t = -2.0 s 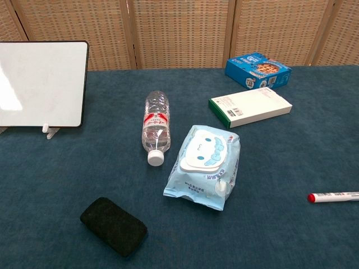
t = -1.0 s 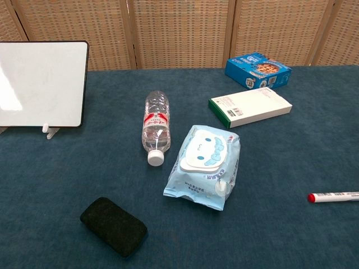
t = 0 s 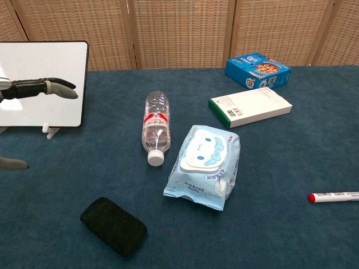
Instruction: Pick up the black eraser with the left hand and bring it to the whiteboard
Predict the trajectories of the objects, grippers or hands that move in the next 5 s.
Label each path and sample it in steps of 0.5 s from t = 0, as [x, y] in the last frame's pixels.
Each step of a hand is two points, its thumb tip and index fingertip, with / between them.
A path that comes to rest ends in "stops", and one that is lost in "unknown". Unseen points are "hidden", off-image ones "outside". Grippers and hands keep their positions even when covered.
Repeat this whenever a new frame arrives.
black eraser: [114, 227] [114, 227] [114, 227] [114, 227] [114, 227] [114, 227] [114, 227] [117, 224] [112, 211] [82, 159] [30, 96]
left robot hand: [28, 165]/[77, 96] [45, 190]/[94, 129] [56, 214]/[103, 167] [69, 228]/[113, 185] [79, 234]/[120, 195] [85, 240]/[122, 205] [92, 239]/[126, 207] [99, 230]/[126, 207] [96, 218]/[120, 194] [67, 167]/[89, 144] [18, 104]/[34, 81]

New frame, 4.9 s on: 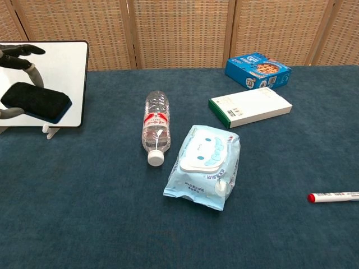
black eraser: [36, 103] [11, 73] [11, 66] [17, 73] [21, 78] [26, 80] [26, 85] [25, 87] stops
left robot hand: [24, 111]/[42, 88] [0, 81]/[12, 60] [3, 76]/[12, 54] [10, 83]/[19, 63] [15, 87]/[23, 67] [20, 87]/[28, 68] [19, 94]/[27, 75] [20, 96]/[26, 77] [18, 98]/[27, 65] [16, 99]/[27, 59] [18, 100]/[30, 58]

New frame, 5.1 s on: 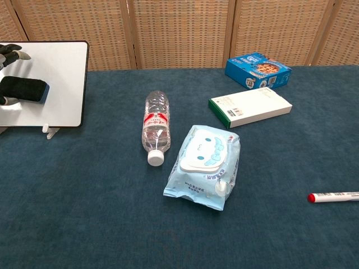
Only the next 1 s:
left robot hand: [19, 100]/[30, 58] [20, 102]/[32, 55] [24, 94]/[31, 43]

